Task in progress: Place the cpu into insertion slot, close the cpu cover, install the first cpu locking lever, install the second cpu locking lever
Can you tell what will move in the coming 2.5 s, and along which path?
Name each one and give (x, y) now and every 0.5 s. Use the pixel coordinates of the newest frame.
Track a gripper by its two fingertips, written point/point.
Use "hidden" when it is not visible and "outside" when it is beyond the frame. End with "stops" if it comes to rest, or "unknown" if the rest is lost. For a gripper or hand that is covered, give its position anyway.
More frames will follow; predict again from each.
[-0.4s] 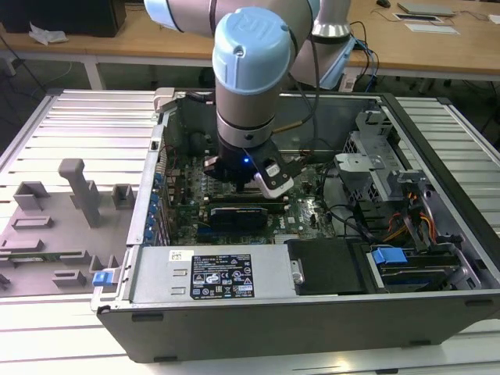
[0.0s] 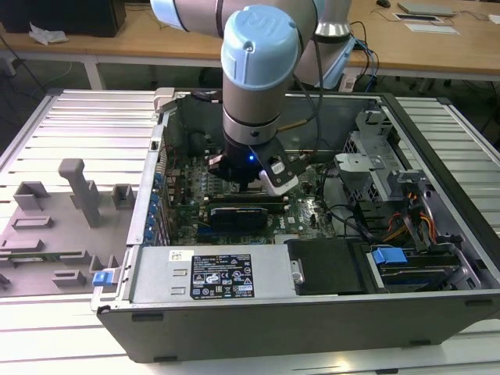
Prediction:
gripper: (244, 187)/(243, 187) (244, 184)/(244, 184) (244, 181)/(244, 181) (245, 179)/(244, 179) (253, 178)/(252, 178) (253, 175)/(252, 175)

